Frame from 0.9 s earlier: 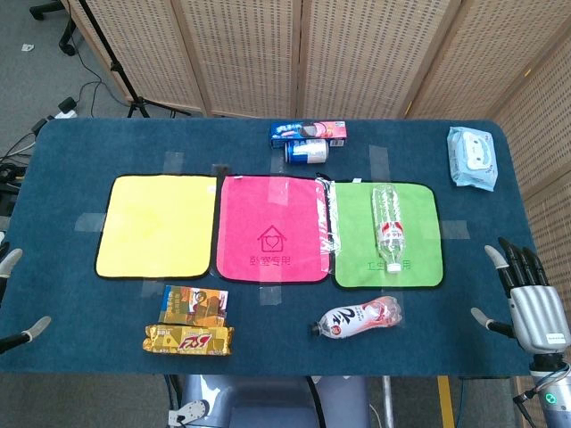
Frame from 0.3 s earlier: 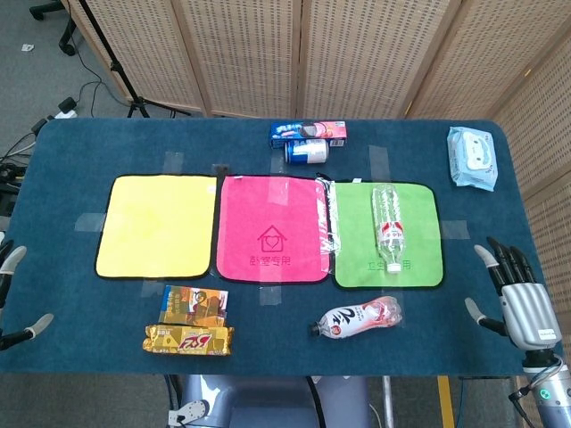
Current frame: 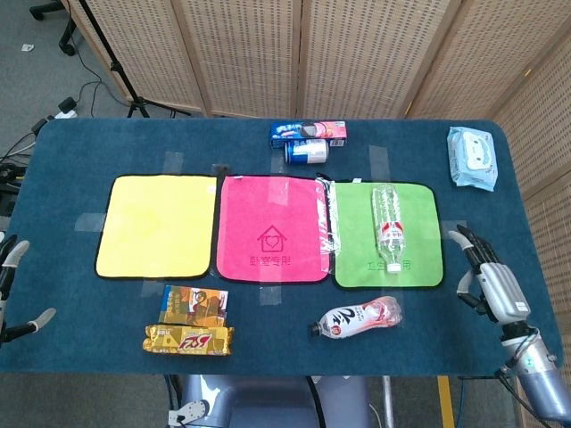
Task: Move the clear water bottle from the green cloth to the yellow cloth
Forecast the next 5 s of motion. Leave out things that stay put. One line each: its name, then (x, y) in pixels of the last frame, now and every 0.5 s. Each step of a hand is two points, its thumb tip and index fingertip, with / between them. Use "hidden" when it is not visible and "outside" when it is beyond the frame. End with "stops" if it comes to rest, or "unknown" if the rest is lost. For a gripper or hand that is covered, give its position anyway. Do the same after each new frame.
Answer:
clear water bottle: (388, 226) (388, 226) (388, 226) (378, 227) (345, 228) (320, 228) (296, 229) (270, 228) (261, 227) stops
left robot hand: (54, 310)/(28, 243) (52, 302)/(24, 234) (46, 300)/(17, 232) (44, 300)/(12, 230) (43, 300)/(11, 231) (44, 300)/(12, 231) (45, 300)/(14, 231) (46, 299)/(15, 230) (52, 296)/(25, 227) (80, 282)/(70, 217) (145, 263)/(166, 212)
right robot hand: (469, 273)/(450, 233) (439, 233)/(424, 206) (419, 226)/(415, 204) (394, 227)/(390, 205) (364, 228)/(357, 207) (339, 228)/(333, 207) (316, 228)/(310, 206) (291, 225)/(285, 202) (305, 219)/(293, 188) (376, 235)/(368, 188) (454, 271)/(468, 210)

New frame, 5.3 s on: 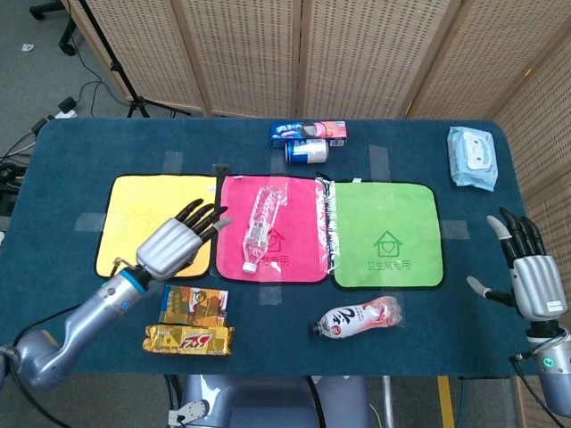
clear water bottle: (261, 227) (261, 227) (261, 227) (255, 227) (248, 226) (218, 219) (201, 215) (191, 214) (185, 213) stops
left robot hand: (191, 259)/(231, 219) (262, 254)/(298, 227) (271, 241)/(296, 226) (269, 238)/(287, 223) (265, 235)/(277, 220) (239, 224)/(249, 207) (218, 215)/(224, 197) (184, 204)/(185, 186) (142, 195)/(147, 164) (109, 205)/(116, 147) (52, 246)/(23, 179)
right robot hand: (468, 278)/(488, 217) (482, 271)/(509, 210) (492, 266)/(524, 205) (495, 265)/(528, 204) (495, 265)/(529, 203) (494, 265)/(528, 203) (492, 265)/(527, 203) (491, 266)/(525, 204) (487, 269)/(520, 207) (485, 273)/(516, 210) (489, 276)/(520, 213)

